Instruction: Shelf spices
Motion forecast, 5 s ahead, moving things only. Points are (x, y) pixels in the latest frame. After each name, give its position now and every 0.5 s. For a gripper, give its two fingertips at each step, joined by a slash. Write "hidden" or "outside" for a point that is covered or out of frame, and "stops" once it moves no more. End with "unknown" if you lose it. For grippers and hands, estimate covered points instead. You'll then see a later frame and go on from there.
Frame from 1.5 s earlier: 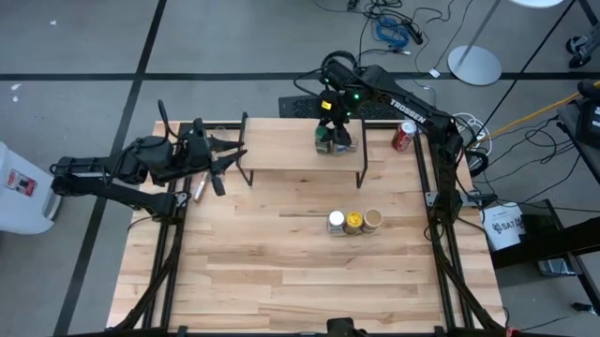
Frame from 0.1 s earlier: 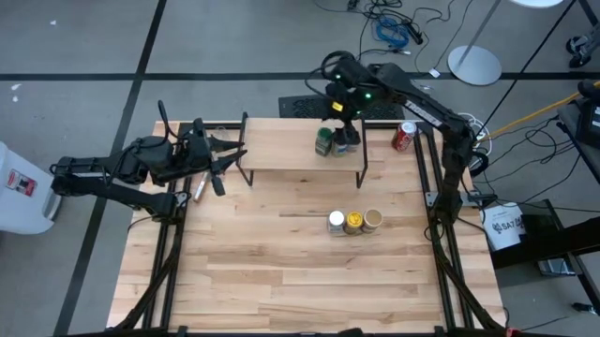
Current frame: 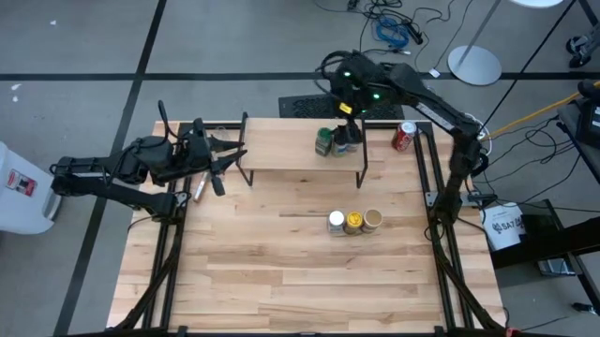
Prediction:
white-capped spice jar: (336, 223) (336, 223) (336, 223) (336, 223) (336, 223) (336, 223) (336, 223) (336, 221) (332, 218) (316, 203) (299, 172)
robot's left gripper: (245, 142)/(247, 149) (275, 158)/(276, 165) (299, 167)/(300, 174) (320, 188)/(320, 201) (329, 207)/(329, 220) (332, 211)/(332, 229) (335, 210)/(337, 229) (340, 208)/(342, 226) (338, 210)/(340, 221) (324, 198)/(326, 212) (301, 156)/(305, 171)
robot's right gripper: (328, 135)/(324, 117) (351, 163)/(351, 143) (347, 206)/(348, 187) (349, 226)/(350, 208) (354, 231)/(354, 213) (365, 230)/(365, 212) (368, 230)/(367, 213) (368, 230)/(367, 212) (368, 230)/(366, 211) stops

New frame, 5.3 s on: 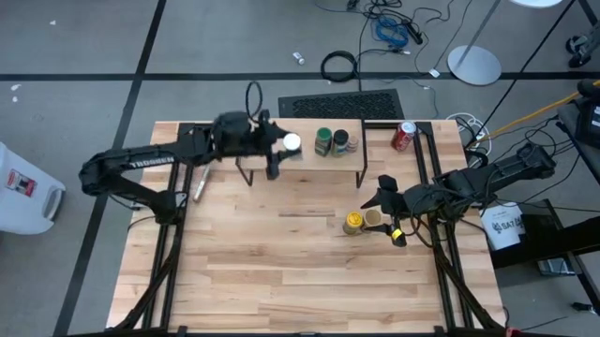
white-capped spice jar: (292, 148) (297, 143) (302, 139) (305, 138) (307, 144) (309, 150) (307, 144) stops
robot's left gripper: (297, 137)/(300, 151) (295, 121)/(297, 133) (306, 124)/(308, 136) (311, 129)/(311, 141) (313, 134)/(313, 146) (316, 140)/(315, 152) (308, 130)/(309, 143) (311, 133)/(311, 144) (310, 131)/(311, 147) (300, 119)/(301, 138) (316, 171)/(312, 193)
robot's right gripper: (364, 228)/(361, 209) (363, 227)/(360, 207) (363, 226)/(361, 207) (363, 226)/(361, 207) (363, 227)/(361, 207) (363, 227)/(361, 207) (365, 227)/(363, 208) (364, 227)/(362, 208) (364, 227)/(362, 208) (365, 227)/(363, 208) (376, 232)/(376, 215)

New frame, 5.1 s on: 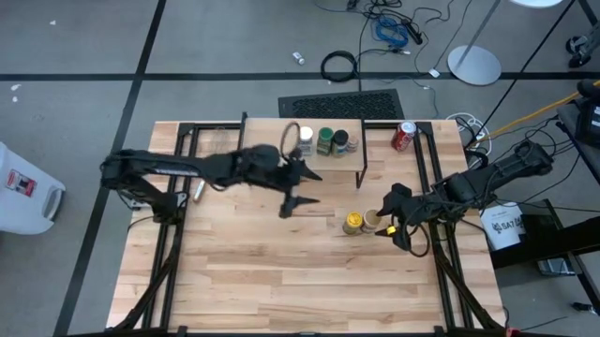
robot's left gripper: (321, 178)/(318, 199) (335, 200)/(334, 219) (337, 202)/(336, 222) (353, 213)/(352, 234) (355, 209)/(356, 230) (353, 209)/(353, 229) (355, 210)/(354, 228) (355, 212)/(355, 229) (358, 211)/(357, 228) (357, 213)/(356, 227) (353, 214)/(352, 229)

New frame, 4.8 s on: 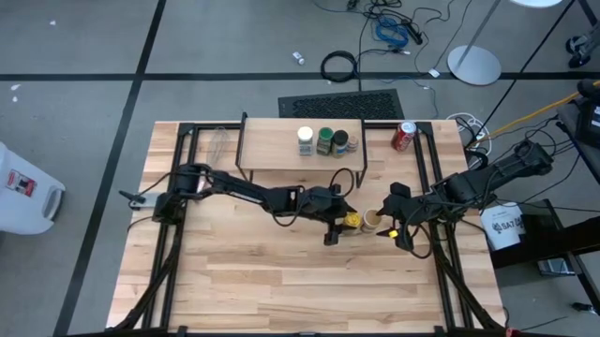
yellow-capped spice jar: (351, 223) (338, 211) (321, 192) (300, 163) (287, 144) (286, 141) (287, 140) (290, 142) stops
robot's left gripper: (356, 213)/(355, 228) (349, 209)/(348, 225) (325, 176)/(328, 193) (296, 143)/(301, 160) (287, 127)/(293, 142) (288, 127)/(293, 141) (290, 127)/(295, 141) (291, 127)/(295, 141) (293, 131)/(296, 145) (293, 130)/(296, 146) (292, 126)/(296, 145)

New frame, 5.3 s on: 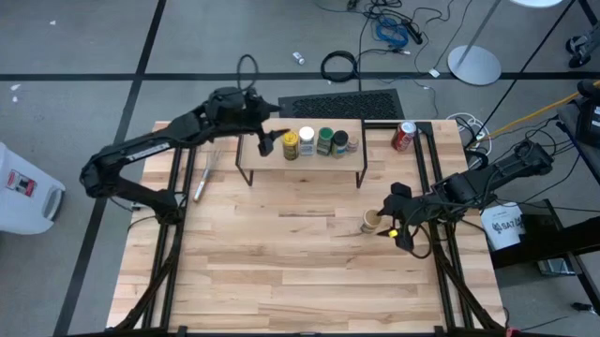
tan-capped spice jar: (371, 221) (371, 221) (371, 221) (371, 221) hidden hidden (356, 217) (344, 224) (334, 227) (329, 225) (327, 224)
robot's left gripper: (283, 111)/(289, 131) (284, 131)/(287, 153) (288, 151)/(290, 175) (290, 153)/(292, 177) (291, 159)/(292, 184) (289, 167)/(290, 190) (312, 198)/(311, 222) (329, 209)/(331, 236) (333, 210)/(337, 236) (336, 212)/(338, 239) (336, 215)/(338, 235)
robot's right gripper: (378, 234)/(377, 216) (379, 236)/(379, 216) (370, 230)/(375, 206) (367, 231)/(372, 208) (366, 229)/(370, 209) (366, 226)/(370, 211) (350, 219)/(354, 204) (343, 229)/(345, 212) (337, 234)/(337, 215) (333, 232)/(333, 214) (332, 232)/(332, 214)

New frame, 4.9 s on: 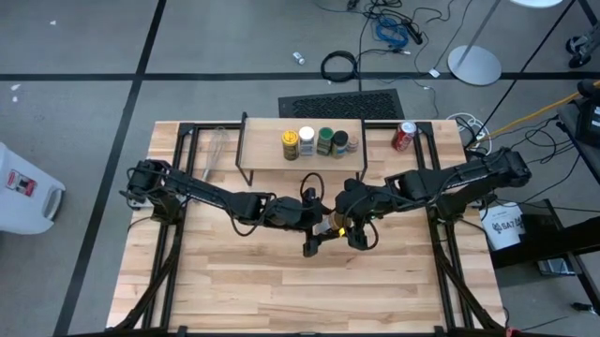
tan-capped spice jar: (327, 224) (327, 224) (330, 218) (327, 212) (318, 207) (292, 180) (262, 148) (266, 145) (269, 143) stops
robot's left gripper: (336, 214)/(338, 236) (336, 215)/(338, 234) (336, 213)/(338, 233) (333, 213)/(333, 233) (327, 205)/(327, 226) (285, 153)/(291, 175) (264, 139)/(270, 158) (264, 134)/(267, 152) (272, 134)/(275, 151) stops
robot's right gripper: (332, 232)/(332, 214) (332, 232)/(332, 214) (333, 226)/(334, 203) (340, 216)/(342, 192) (347, 215)/(349, 190) (349, 217)/(351, 192) stops

